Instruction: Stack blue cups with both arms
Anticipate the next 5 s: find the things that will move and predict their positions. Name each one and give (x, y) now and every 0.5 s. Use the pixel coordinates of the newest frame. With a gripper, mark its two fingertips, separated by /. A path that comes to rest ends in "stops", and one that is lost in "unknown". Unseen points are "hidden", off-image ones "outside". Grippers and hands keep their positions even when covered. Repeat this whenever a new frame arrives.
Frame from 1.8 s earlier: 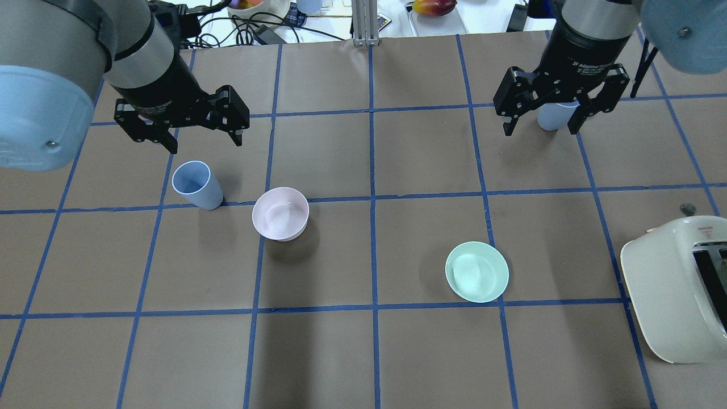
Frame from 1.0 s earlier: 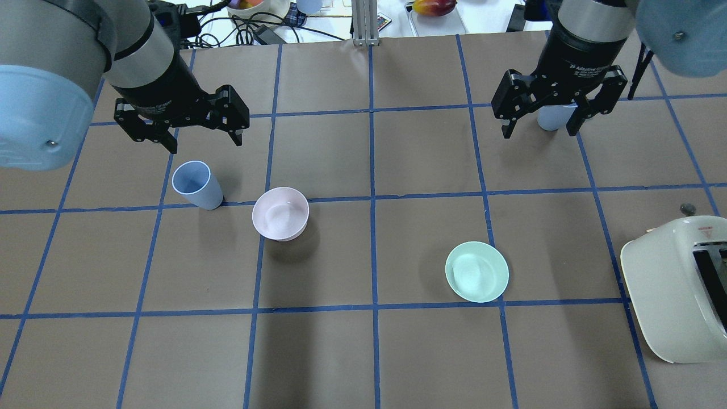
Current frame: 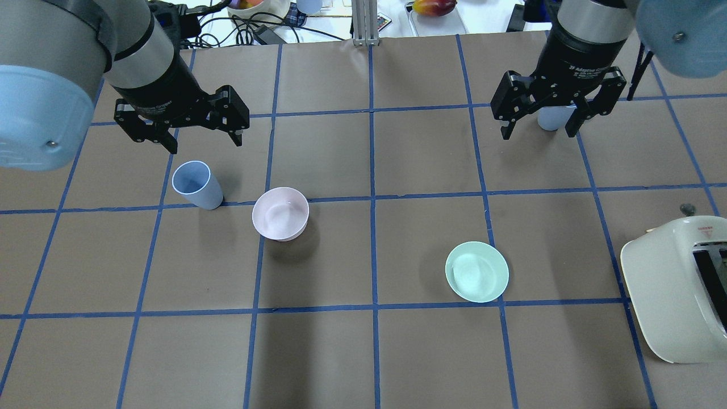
blue cup: (198, 185) (198, 185) (198, 185) (198, 185) (198, 185) (199, 171) (245, 145) (314, 150) (370, 167) (380, 167) (380, 166)
blue cup: (561, 105) (561, 105) (561, 105) (561, 105) (561, 105) (561, 105) (561, 105) (561, 105) (562, 105) (563, 106) (546, 97)
robot's left gripper: (178, 148)/(237, 141) (175, 149)/(234, 141) (176, 141)/(228, 137) (192, 158)/(234, 162) (198, 177)/(229, 180) (209, 168)/(211, 168) (250, 127)/(253, 127) (337, 138)/(339, 138) (383, 158)/(385, 157) (388, 155)/(390, 155) (369, 151)/(394, 142)
robot's right gripper: (507, 135)/(566, 133) (508, 137)/(567, 134) (517, 130)/(576, 126) (557, 93)/(615, 89) (571, 49)/(621, 40) (580, 63)/(624, 55) (575, 85)/(615, 78) (568, 97)/(607, 91) (572, 107)/(597, 104) (585, 112)/(588, 112) (584, 104)/(587, 104)

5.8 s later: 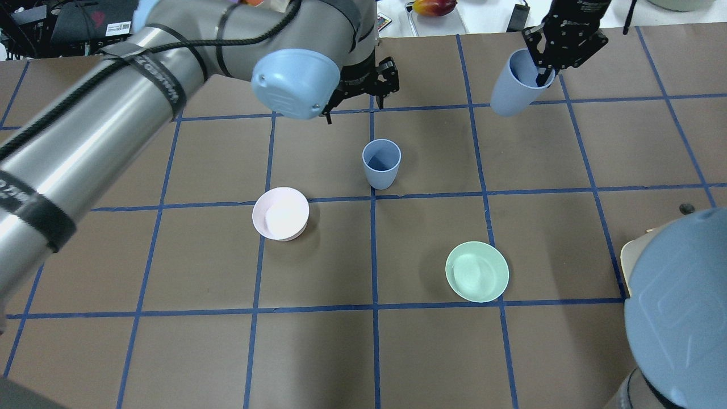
blue cup: (520, 83) (434, 101) (397, 121) (388, 128) (385, 135) (386, 143) (388, 152) stops
robot's left gripper: (305, 117)/(355, 105) (214, 150)/(275, 144) (180, 165)/(239, 163) (159, 157)/(218, 158) stops
robot's right gripper: (520, 87)/(524, 87) (451, 104)/(455, 104) (414, 128)/(417, 128) (407, 135)/(410, 135) (405, 141)/(409, 141) (403, 145)/(409, 146) (392, 138)/(421, 143) (413, 109)/(462, 116) (468, 98)/(522, 102) (492, 115)/(549, 115) (514, 134)/(576, 133)

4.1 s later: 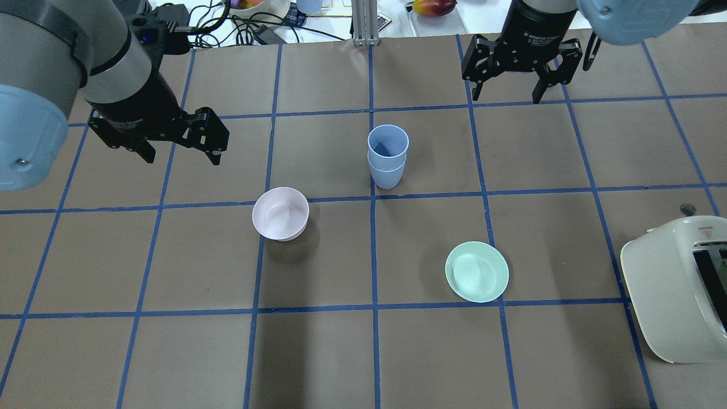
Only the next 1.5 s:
robot's right gripper: (477, 98)/(532, 101) (500, 122)/(559, 122) (513, 134)/(576, 133) (506, 128)/(568, 128)

